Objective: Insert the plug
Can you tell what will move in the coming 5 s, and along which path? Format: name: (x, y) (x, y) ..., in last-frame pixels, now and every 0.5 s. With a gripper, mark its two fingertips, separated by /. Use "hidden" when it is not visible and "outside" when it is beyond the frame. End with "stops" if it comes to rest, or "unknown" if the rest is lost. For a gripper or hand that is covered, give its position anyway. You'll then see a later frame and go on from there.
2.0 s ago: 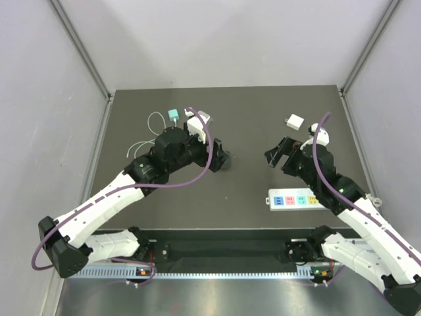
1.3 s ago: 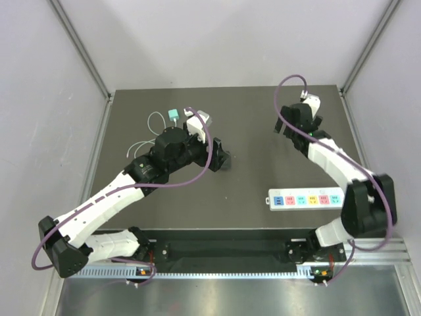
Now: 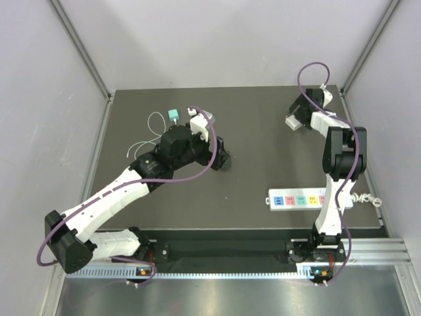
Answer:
white charger plug: (294, 122) (290, 123) (271, 135) (259, 141) (255, 152) (252, 152) (256, 150) (263, 148) (268, 148) (273, 143) (284, 135)
robot's left gripper: (210, 144)/(229, 155) (207, 143)/(227, 153) (205, 143)/(225, 150) (229, 142)/(246, 148) (240, 145)/(255, 151) (243, 152)/(253, 155) (248, 151)/(252, 152) (256, 146)/(259, 147) (261, 146)/(261, 147) (264, 148)/(264, 148) (229, 136)/(239, 133)
robot's right gripper: (290, 112)/(303, 123) (288, 117)/(297, 123) (265, 132)/(275, 137) (255, 134)/(262, 136) (252, 143)/(259, 146) (249, 144)/(255, 147) (250, 140)/(261, 145) (268, 141)/(272, 141) (269, 141)/(268, 139) (267, 141)/(267, 141) (281, 126)/(287, 126)

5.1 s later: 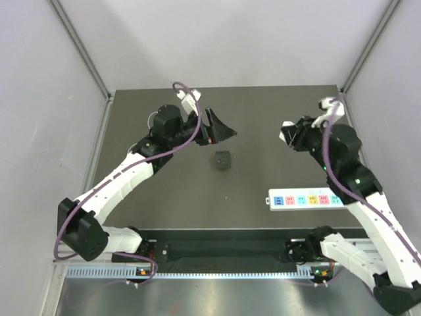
white charger plug: (287, 132) (306, 164) (308, 176) hidden hidden (330, 195) (312, 169) hidden hidden hidden hidden
white power strip with colored sockets: (310, 199) (310, 199) (310, 199) (310, 199) (310, 198) (304, 190) (289, 178) stops
robot's left gripper: (223, 134)/(236, 132) (201, 145)/(220, 147) (200, 151)/(219, 154) (205, 155)/(223, 160) (206, 156)/(223, 161) (204, 154)/(222, 160) (201, 152)/(219, 158) stops
robot's right gripper: (284, 127)/(292, 127) (304, 164)/(311, 162) (300, 175)/(307, 175) (350, 177)/(356, 183) (360, 212)/(363, 218) (330, 191)/(333, 197) (309, 164)/(316, 167) (295, 158)/(300, 155) (299, 155)/(302, 151) stops

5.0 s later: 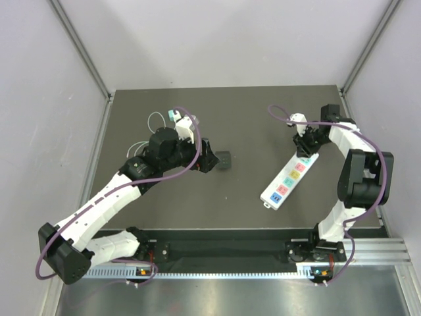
robot's left gripper: (200, 154)/(219, 160) (200, 154)/(219, 160) (201, 155)/(220, 161) (200, 154)/(219, 160) (200, 154)/(219, 160) (200, 154)/(219, 160) (200, 154)/(219, 160) (198, 153)/(218, 159) (197, 153)/(218, 157) (207, 155)/(228, 160) (206, 150)/(227, 154)
robot's right gripper: (298, 155)/(301, 151) (298, 157)/(301, 152) (297, 157)/(301, 153) (294, 157)/(301, 150) (304, 136)/(308, 134) (312, 139)/(312, 139) (312, 153)/(312, 153) (310, 152)/(310, 152) (305, 156)/(306, 157) (290, 143)/(309, 146) (279, 147)/(299, 149)

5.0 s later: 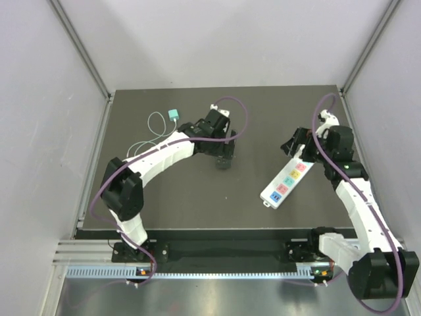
black cube adapter: (223, 160) (223, 160) (223, 160) (223, 160) (223, 160) (223, 160) (223, 160) (223, 160) hidden hidden (291, 164)
robot's left gripper: (207, 151)/(229, 155) (156, 149)/(174, 139) (167, 154)/(182, 143) (173, 152)/(186, 142) (173, 150)/(186, 141) (168, 147)/(182, 138) stops
robot's right gripper: (282, 146)/(302, 149) (242, 157)/(264, 157) (217, 157)/(240, 156) (220, 151)/(242, 157) (232, 145)/(245, 163) (218, 149)/(231, 168) (215, 157)/(238, 158) (212, 160)/(233, 156) (217, 161)/(228, 159) (247, 143)/(261, 145) (290, 161)/(303, 168)

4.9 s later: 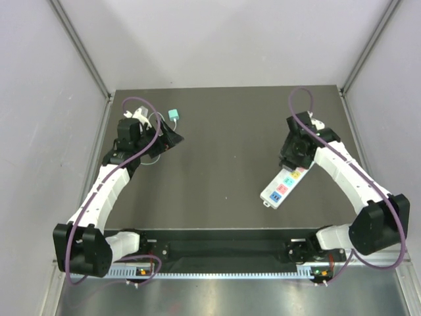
black cube adapter: (289, 163) (302, 172) (299, 172) (297, 172) stops
robot's right gripper: (285, 158)/(298, 164) (302, 166)/(314, 175) (296, 166)/(307, 174) (295, 165)/(306, 174) (294, 165)/(306, 173) (294, 166)/(306, 174) (292, 165)/(304, 174) (294, 167)/(306, 175) (294, 168)/(305, 175) stops

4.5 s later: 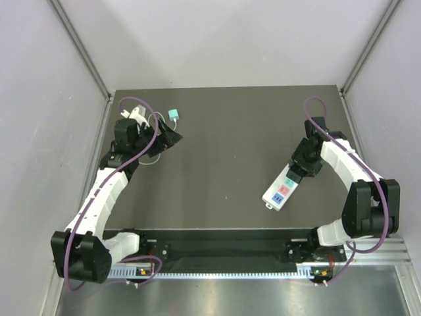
teal charger with cable: (174, 115) (174, 115) (174, 115) (174, 115) (174, 115) (174, 115) (174, 118) (182, 132) (210, 139) (222, 140) (227, 142)
robot's left gripper: (167, 145)/(181, 137) (167, 145)/(181, 137) (167, 145)/(181, 137) (169, 148)/(184, 139) (163, 130)/(179, 121) (164, 128)/(178, 125) (167, 128)/(172, 127) (184, 145)/(184, 145) (212, 144)/(212, 144) (223, 144)/(223, 144) (228, 148)/(228, 148)
robot's right gripper: (292, 169)/(303, 176) (291, 169)/(303, 176) (287, 165)/(302, 173) (288, 160)/(309, 171) (288, 164)/(309, 171) (282, 164)/(302, 169) (282, 162)/(303, 167) (281, 158)/(299, 165) (250, 156)/(264, 166) (233, 133)/(247, 143) (223, 138)/(235, 146)

